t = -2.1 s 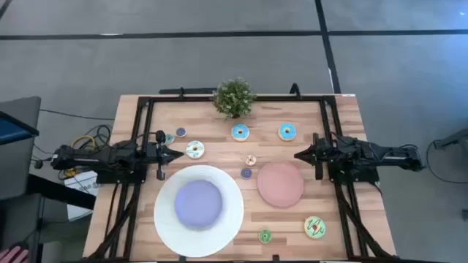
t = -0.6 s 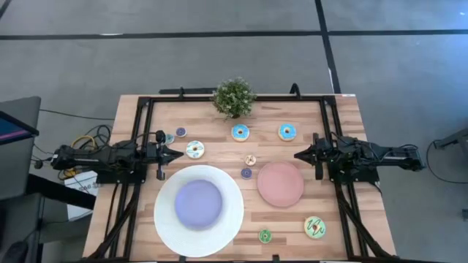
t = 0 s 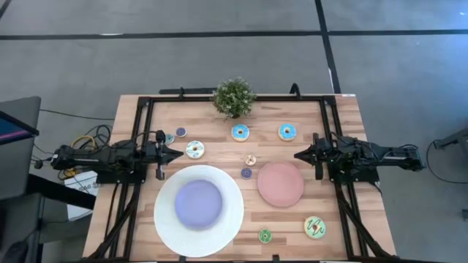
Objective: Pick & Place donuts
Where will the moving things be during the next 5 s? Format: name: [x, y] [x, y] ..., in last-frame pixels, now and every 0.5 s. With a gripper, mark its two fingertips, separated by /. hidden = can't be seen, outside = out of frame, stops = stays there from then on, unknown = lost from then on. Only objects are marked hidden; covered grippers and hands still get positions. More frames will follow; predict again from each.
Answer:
robot's left gripper: [184, 154]/[184, 154] [182, 138]/[182, 138] [181, 109]/[181, 109] [181, 111]/[187, 115] [181, 121]/[190, 127] [180, 125]/[188, 132] [177, 129]/[186, 135] [177, 131]/[184, 136] [179, 125]/[186, 130] [195, 148]/[200, 155] [195, 172]/[200, 181]

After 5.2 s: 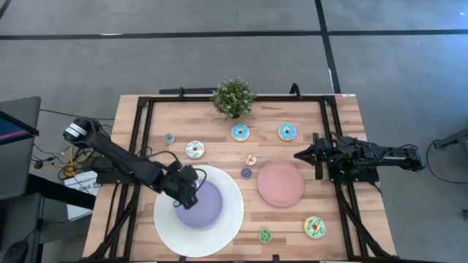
robot's left gripper: [193, 182]/[197, 191] [188, 194]/[192, 202] [185, 192]/[189, 202] [184, 193]/[189, 203] [185, 193]/[189, 203] [184, 193]/[189, 204] [185, 190]/[190, 200] [199, 172]/[203, 183] [220, 155]/[223, 167] [224, 161]/[224, 173] [222, 168]/[221, 180]

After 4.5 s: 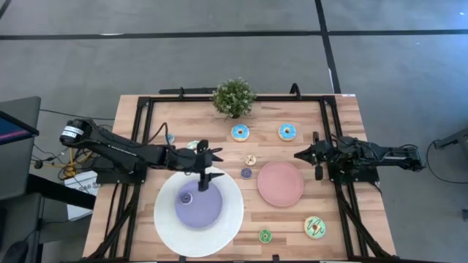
robot's left gripper: [224, 161]/[224, 173] [222, 168]/[221, 180] [218, 167]/[217, 180] [206, 161]/[205, 173] [195, 152]/[195, 164] [194, 153]/[194, 165] stops
robot's right gripper: [294, 156]/[294, 156] [294, 156]/[294, 156] [294, 153]/[294, 153] [295, 142]/[295, 142] [293, 120]/[293, 120] [290, 116]/[291, 116] [286, 124]/[293, 121] [289, 130]/[298, 127] [284, 129]/[292, 127] [284, 131]/[291, 129] [284, 131]/[289, 130]

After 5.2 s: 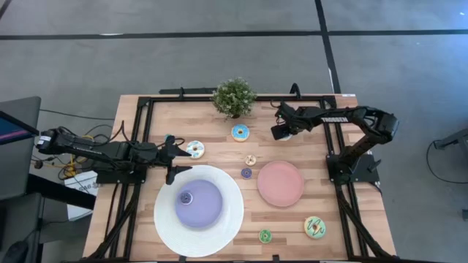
blue frosted donut: [284, 132] [278, 129] [269, 151] [265, 178] [268, 178] stops
robot's right gripper: [283, 132]/[288, 131] [278, 129]/[282, 128] [270, 151]/[273, 148] [266, 178]/[270, 175] [272, 178]/[276, 175] [271, 176]/[275, 173] [270, 176]/[277, 172] [272, 173]/[278, 168] [273, 174]/[278, 169] [280, 163]/[283, 160] [282, 151]/[282, 150]

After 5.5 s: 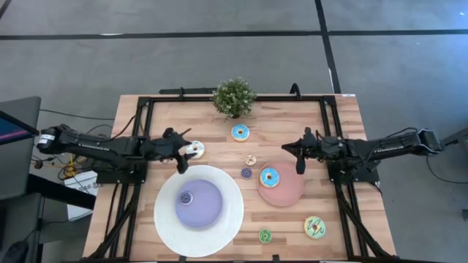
white donut with blue drizzle: [195, 150] [195, 150] [195, 149] [195, 149] [198, 148] [212, 147] [246, 161] [279, 190] stops
robot's left gripper: [192, 143]/[197, 153] [187, 139]/[194, 146] [186, 139]/[193, 146] [190, 141]/[197, 148] [191, 144]/[196, 149] [208, 138]/[211, 142] [251, 153]/[253, 160] [281, 180]/[281, 187] [282, 183]/[282, 189] stops

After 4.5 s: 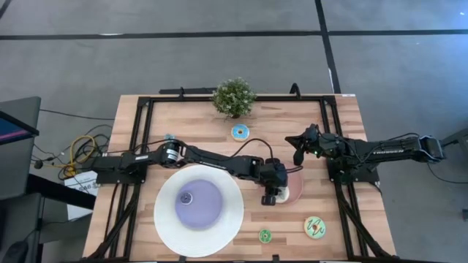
robot's left gripper: [282, 184]/[281, 191] [282, 183]/[281, 192] [282, 181]/[281, 192] [274, 177]/[273, 184] [261, 176]/[261, 176] [231, 166]/[231, 166] [215, 157]/[215, 157] [215, 157]/[215, 157] [215, 157]/[215, 157] [215, 157]/[215, 157] [204, 159]/[204, 159]

